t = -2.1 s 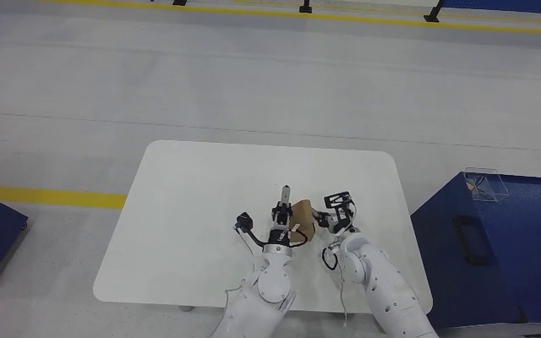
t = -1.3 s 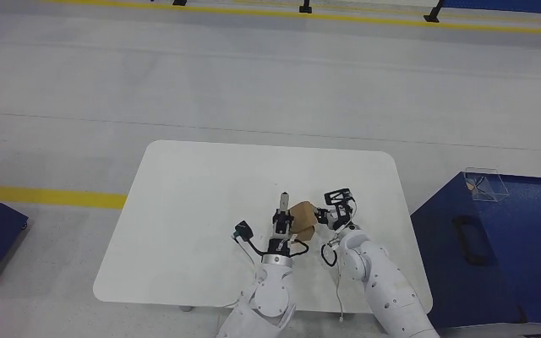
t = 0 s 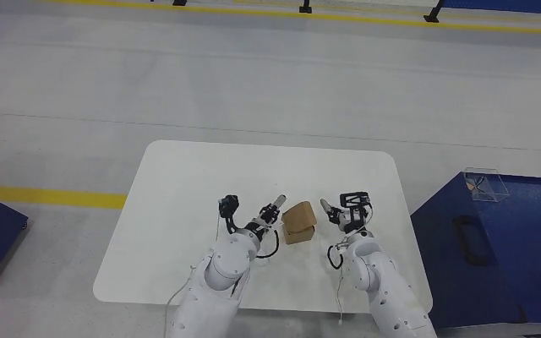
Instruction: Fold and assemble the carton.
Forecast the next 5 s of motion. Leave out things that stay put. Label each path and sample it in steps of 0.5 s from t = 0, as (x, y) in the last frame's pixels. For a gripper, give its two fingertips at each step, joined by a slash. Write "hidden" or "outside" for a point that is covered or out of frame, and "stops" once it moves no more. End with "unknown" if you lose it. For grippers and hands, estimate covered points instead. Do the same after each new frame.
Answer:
robot's left gripper: (263, 222)/(284, 195) (273, 232)/(297, 213) (285, 225)/(300, 212) (289, 226)/(303, 214) (289, 228)/(305, 216) (290, 229)/(306, 217) (287, 231)/(306, 218) stops
robot's right gripper: (320, 201)/(361, 196) (311, 203)/(351, 198) (316, 199)/(355, 195) (312, 203)/(351, 198) (311, 203)/(350, 198) (307, 206)/(345, 200) (309, 205)/(347, 199) (309, 210)/(344, 202) (313, 208)/(348, 202) (310, 214)/(342, 206) (314, 208)/(346, 201)

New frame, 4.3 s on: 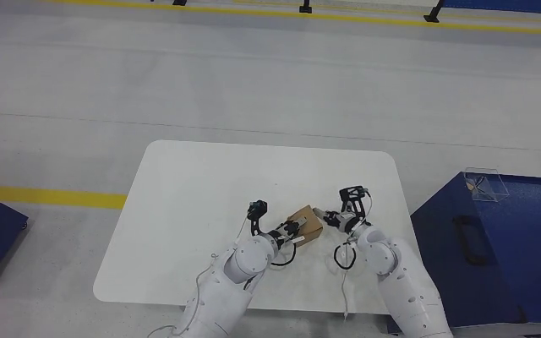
small brown cardboard carton: (304, 226) (304, 226) (303, 227) (302, 227) (301, 227) (302, 227) (292, 230) (292, 230) (295, 228) (292, 228) (284, 227)
robot's left gripper: (288, 230)/(306, 217) (287, 232)/(305, 218) (285, 231)/(305, 217) (284, 229)/(303, 214) (266, 210)/(296, 199) (264, 196)/(307, 210) (265, 212)/(299, 247) (272, 215)/(301, 247) (285, 220)/(300, 237) (275, 217)/(290, 214) (258, 224)/(279, 214)
robot's right gripper: (312, 211)/(344, 204) (318, 205)/(349, 201) (311, 213)/(343, 204) (310, 216)/(342, 206) (314, 210)/(346, 204) (319, 209)/(352, 206) (294, 215)/(325, 204) (305, 205)/(337, 199) stops

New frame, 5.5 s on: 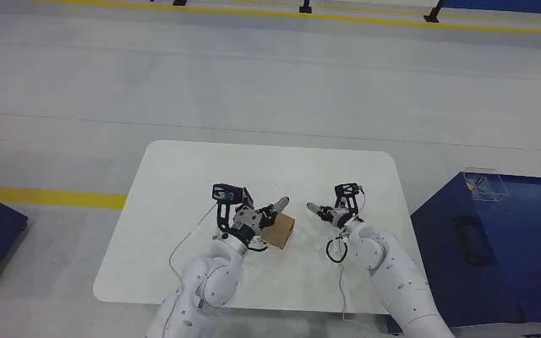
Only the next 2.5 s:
robot's left gripper: (250, 191)/(289, 200) (282, 198)/(282, 198) (284, 202)/(285, 202) (285, 213)/(286, 213) (287, 216)/(288, 216) (284, 219)/(284, 219)

